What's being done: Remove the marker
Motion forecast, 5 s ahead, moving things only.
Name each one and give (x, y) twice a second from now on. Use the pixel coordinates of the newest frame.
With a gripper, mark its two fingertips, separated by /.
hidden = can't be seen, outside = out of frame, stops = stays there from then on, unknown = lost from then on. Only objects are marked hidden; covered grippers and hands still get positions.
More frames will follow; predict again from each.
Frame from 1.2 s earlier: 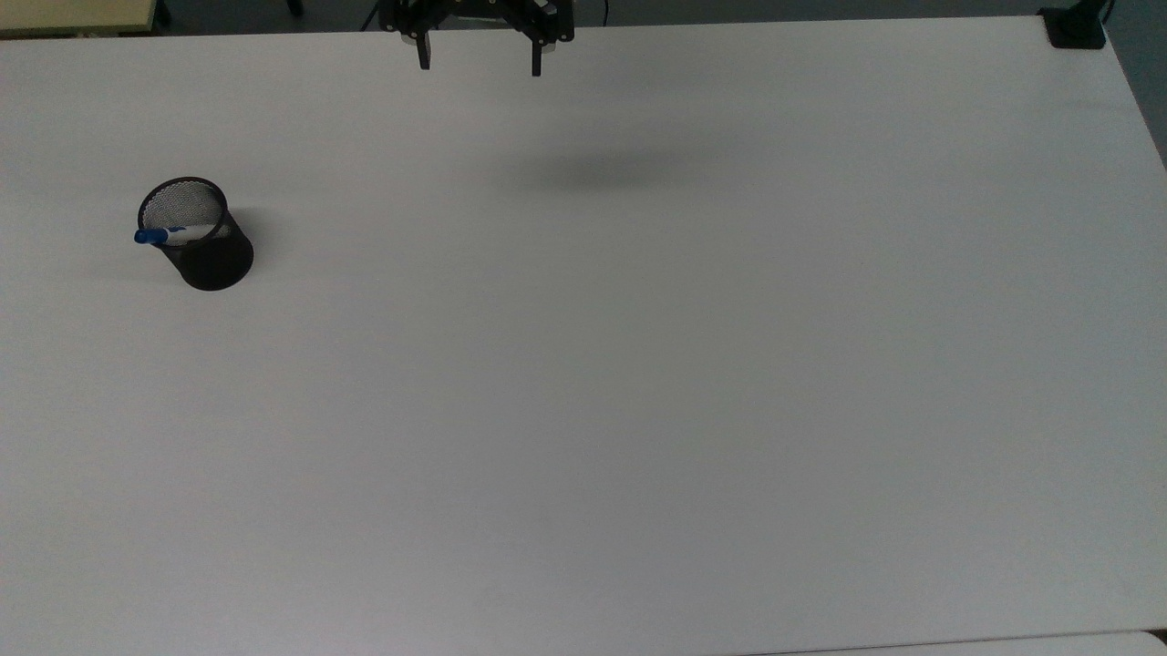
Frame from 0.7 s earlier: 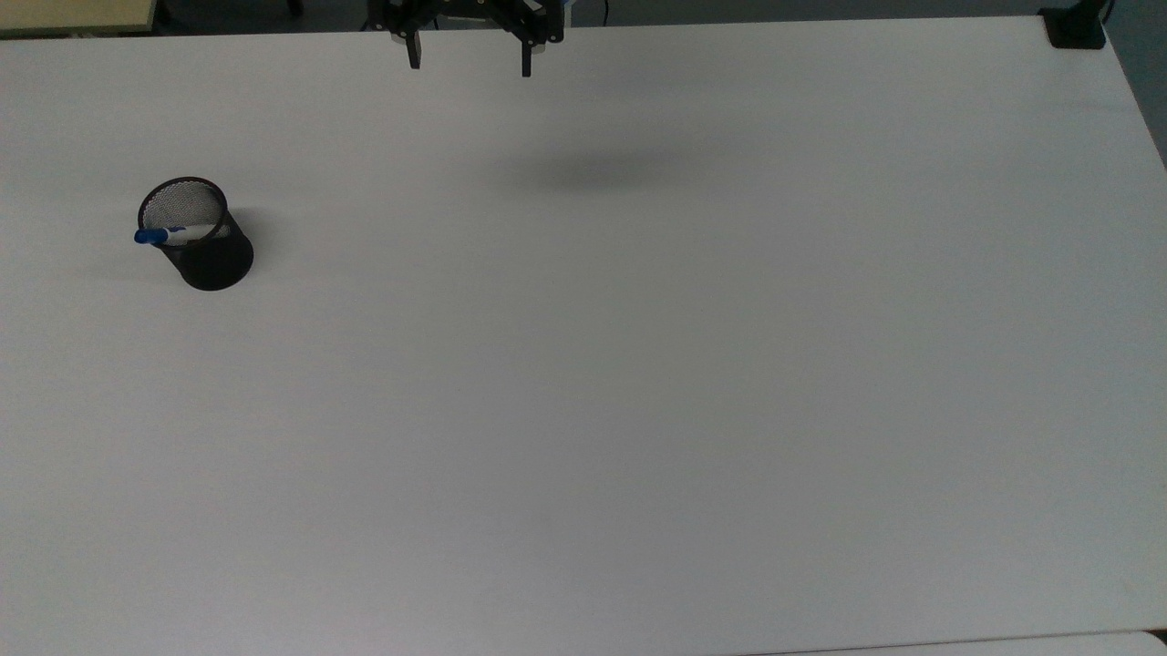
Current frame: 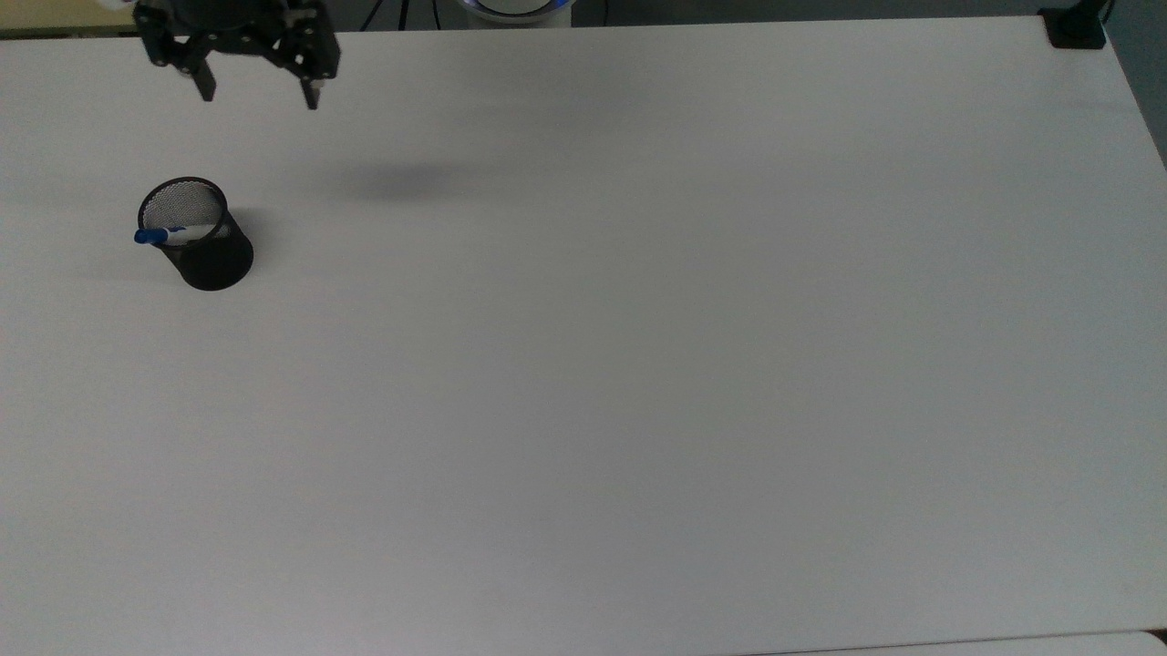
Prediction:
blue and white marker: (182, 233) (182, 233) (182, 233) (178, 232) (171, 229) (156, 176) (246, 149) (375, 159) (422, 202) (425, 237) (425, 237)
gripper: (216, 96)/(312, 103) (130, 177)/(204, 190) (123, 225)/(175, 235) (139, 237)/(161, 241) (140, 237)/(156, 241) (121, 189)/(139, 194) (195, 130)/(215, 133) (371, 201)/(388, 200) (410, 235)/(426, 234) (393, 233)/(469, 232) (412, 131)/(510, 132)

